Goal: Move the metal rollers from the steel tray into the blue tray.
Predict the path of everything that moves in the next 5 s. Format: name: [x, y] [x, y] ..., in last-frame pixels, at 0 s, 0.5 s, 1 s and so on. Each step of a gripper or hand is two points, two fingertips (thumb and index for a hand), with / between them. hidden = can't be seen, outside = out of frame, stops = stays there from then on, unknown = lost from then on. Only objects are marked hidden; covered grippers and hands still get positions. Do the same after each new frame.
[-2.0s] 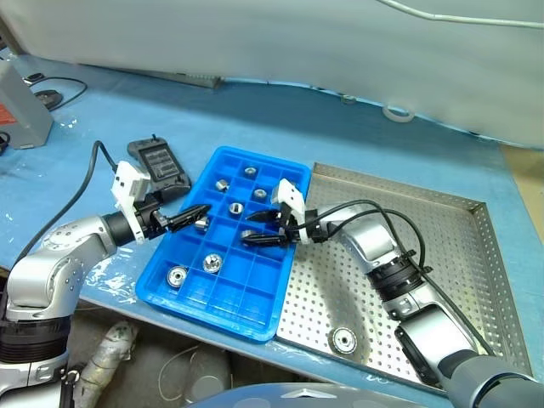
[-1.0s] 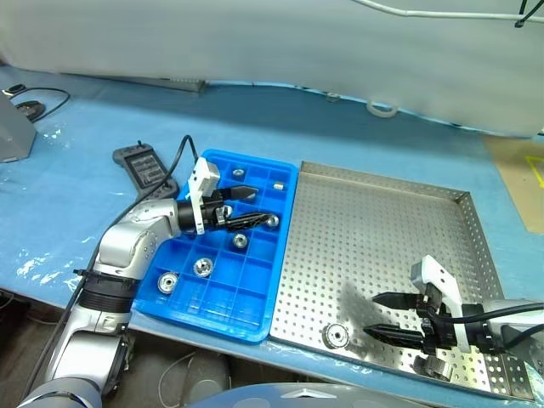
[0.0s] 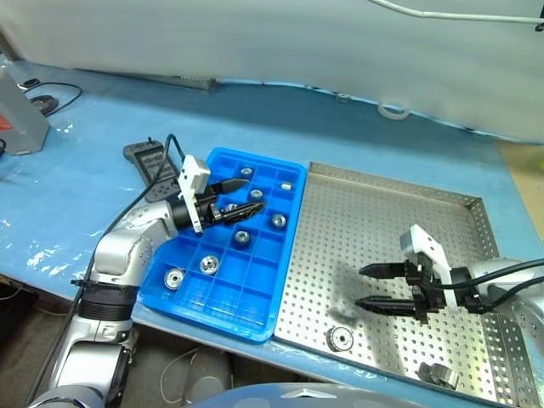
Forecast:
small metal roller: [242, 238] [243, 239] [244, 239] [245, 239] [242, 240] [229, 240] [218, 241] [232, 239] stops
metal roller with wide base: [340, 339] [339, 338] [338, 338] [337, 337] [336, 335] [328, 330] [314, 325] [326, 321] stops
ribbed metal roller: [444, 377] [442, 375] [443, 377] [443, 379] [440, 377] [428, 366] [415, 356] [434, 373] stops
perforated steel tray: [400, 275] [398, 275] [398, 276] [399, 277] [396, 276] [383, 271] [370, 265] [389, 273] stops
right gripper: [358, 271]/[354, 303] [354, 302]/[353, 337] [354, 307]/[353, 345] [353, 312]/[354, 353] [349, 314]/[350, 358] [336, 307]/[336, 349] [326, 302]/[322, 339] [355, 262]/[353, 292] [338, 282]/[339, 320] [327, 295]/[331, 335] [308, 293]/[312, 337]

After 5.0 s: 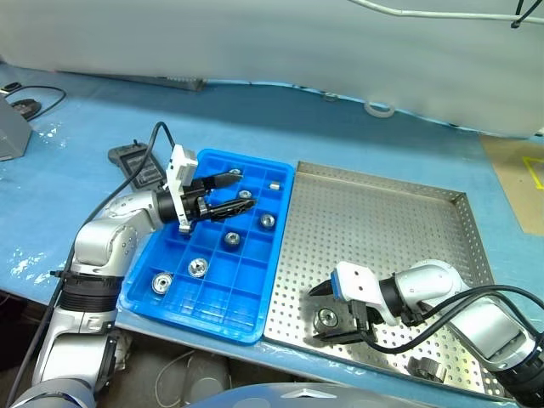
metal roller with wide base: [326, 320] [324, 318] [316, 307] [312, 272] [303, 248] [299, 246] [294, 242] [279, 247] [264, 251] [265, 246] [263, 246]
large metal roller: [186, 229] hidden hidden [191, 221] [236, 163] [244, 236] [225, 270] [224, 270] stops
left gripper: [243, 176]/[257, 201] [292, 150]/[315, 173] [257, 152]/[281, 175] [228, 155]/[253, 177] [230, 158]/[253, 180] [229, 158]/[253, 180] [230, 156]/[253, 178] [225, 153]/[251, 174] [221, 149]/[248, 169] [223, 145]/[248, 164] [236, 145]/[259, 165]
right gripper: [308, 293]/[312, 337] [315, 295]/[316, 337] [308, 292]/[309, 324] [306, 262]/[304, 285] [297, 239]/[296, 259] [292, 236]/[290, 258] [287, 233]/[283, 257] [274, 229]/[269, 254] [260, 225]/[255, 251] [301, 219]/[296, 245] [314, 244]/[311, 273]
human hand: outside outside outside [186, 224]/[197, 215] [228, 154]/[236, 153] [186, 184]/[198, 182] [115, 236]/[128, 225] outside outside [120, 251]/[134, 234] [171, 277]/[185, 268]

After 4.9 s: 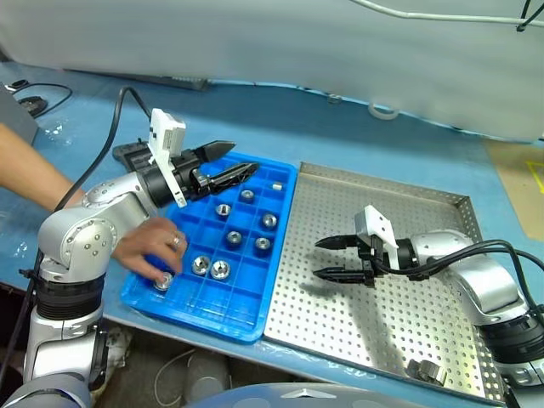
large metal roller: [220, 270] [221, 270] [221, 270] [240, 269] [286, 269] [323, 311] [344, 342] [348, 349] stops
left gripper: [235, 145]/[259, 165] [237, 145]/[260, 165] [238, 145]/[261, 165] [239, 143]/[262, 164] [239, 139]/[262, 160] [245, 143]/[267, 164] [252, 156]/[275, 178] [242, 187]/[265, 205] stops
right gripper: [314, 244]/[312, 273] [311, 246]/[309, 275] [315, 240]/[311, 267] [322, 232]/[315, 257] [329, 224]/[320, 247] [346, 254]/[341, 282] [342, 311]/[345, 349] [327, 314]/[330, 352] [328, 318]/[326, 354] [328, 317]/[324, 353] [329, 311]/[320, 344]
human hand: [163, 279]/[179, 270] [201, 268]/[207, 261] [213, 271]/[223, 259] [221, 260]/[235, 250] [228, 233]/[254, 227] outside outside outside outside outside outside

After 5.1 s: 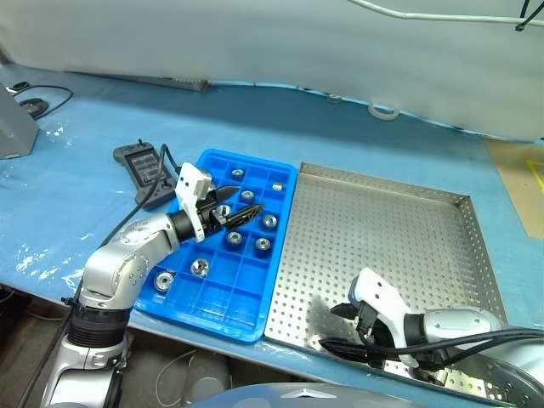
small metal roller: [235, 239] [235, 239] [235, 239] [235, 239] [230, 241] hidden hidden hidden hidden [160, 279] [159, 278]
large metal roller: [350, 350] [350, 350] [351, 349] [352, 351] [346, 346] [331, 332] [312, 319] [309, 316] stops
ribbed metal roller: [434, 373] [434, 373] [434, 373] [435, 374] [428, 362] [406, 330] [378, 300] [373, 294] stops
perforated steel tray: [389, 274] [389, 274] [389, 274] [391, 273] [380, 268] [347, 251] [312, 238] [305, 236] stops
left gripper: [240, 188]/[264, 206] [240, 189]/[264, 207] [241, 189]/[264, 207] [248, 186]/[270, 206] [285, 196]/[298, 223] [346, 268]/[333, 301] [344, 274]/[328, 307] [338, 266]/[320, 302] [338, 279]/[314, 316] [338, 282]/[315, 321] [326, 269]/[308, 306]
right gripper: [329, 310]/[319, 342] [343, 309]/[332, 342] [354, 309]/[343, 339] [398, 251]/[382, 264] [449, 196]/[424, 204] [507, 251]/[469, 252] [501, 288]/[464, 288] [486, 300]/[449, 300] [477, 303]/[442, 304] [470, 309]/[434, 309] [467, 309]/[429, 310]

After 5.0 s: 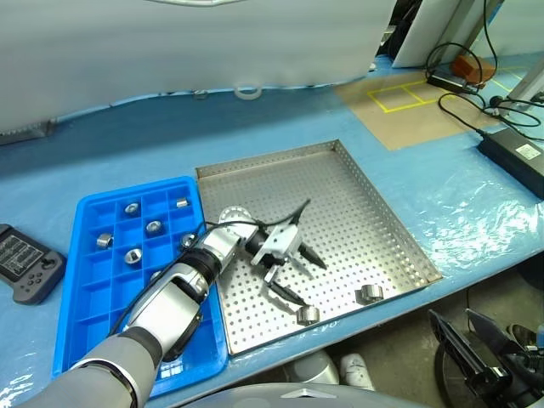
small metal roller: [159, 278] [156, 283] [157, 283] [159, 282] [168, 277] [171, 276] [190, 264] [209, 252] [233, 245] [244, 242] [246, 242]
metal roller with wide base: hidden hidden [190, 272] [192, 271] [201, 266] [204, 266] [223, 258] [241, 251] [264, 248] [272, 247] [276, 247]
large metal roller: [308, 315] [310, 314] [337, 309] [349, 299] [367, 274] [372, 253] [394, 267] [415, 280] [443, 307] [467, 330] [473, 333]
ribbed metal roller: [371, 293] [368, 292] [377, 290] [376, 284] [372, 258] [381, 243] [405, 257] [430, 272] [456, 300] [476, 321] [488, 322]
perforated steel tray: [303, 235] [298, 235] [302, 237] [303, 237] [310, 232] [314, 232] [337, 238] [360, 245] [388, 261] [400, 269] [404, 271]
left gripper: [326, 269]/[308, 306] [328, 289]/[303, 326] [348, 274]/[335, 318] [359, 265]/[351, 311] [363, 250]/[364, 291] [341, 211]/[357, 248] [324, 208]/[337, 245] [308, 205]/[318, 243] [303, 205]/[315, 243] [298, 207]/[309, 243] [299, 203]/[312, 239]
right gripper: [467, 309]/[429, 310] [498, 298]/[456, 292] [542, 240]/[536, 235] [542, 243]/[517, 239] [537, 247]/[501, 239] [516, 245]/[486, 231] [483, 235]/[465, 245] [450, 226]/[445, 259] [451, 261]/[459, 296] [459, 282]/[470, 316] [471, 276]/[481, 311]

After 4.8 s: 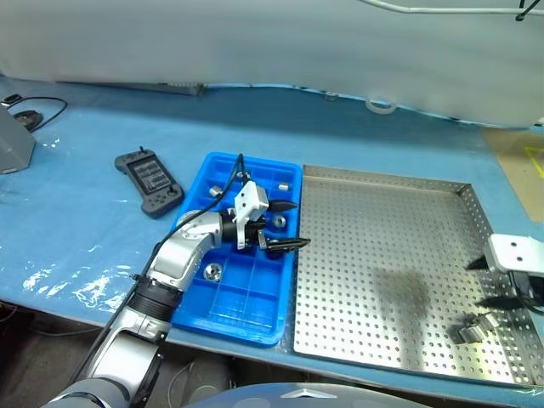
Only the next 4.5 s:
large metal roller: [473, 333] [473, 334] [470, 333] [461, 331] [445, 317] [394, 260] [344, 203] [329, 196] [329, 193] [327, 181]
ribbed metal roller: [488, 322] [488, 323] [485, 323] [475, 320] [458, 307] [406, 259] [354, 211] [339, 207] [338, 210] [336, 201]
left gripper: [299, 205]/[311, 241] [300, 201]/[312, 237] [300, 199]/[313, 234] [300, 198]/[313, 233] [303, 198]/[316, 232] [321, 193]/[333, 226] [340, 187]/[349, 220] [348, 178]/[359, 206] [354, 179]/[363, 197] [353, 171]/[360, 182]
right gripper: [466, 268]/[475, 303] [479, 287]/[489, 323] [483, 301]/[489, 337] [472, 306]/[475, 334] [455, 300]/[460, 315] [402, 254]/[402, 269] [349, 208]/[344, 223] [334, 206]/[328, 219] [334, 207]/[328, 219] [333, 198]/[327, 209]

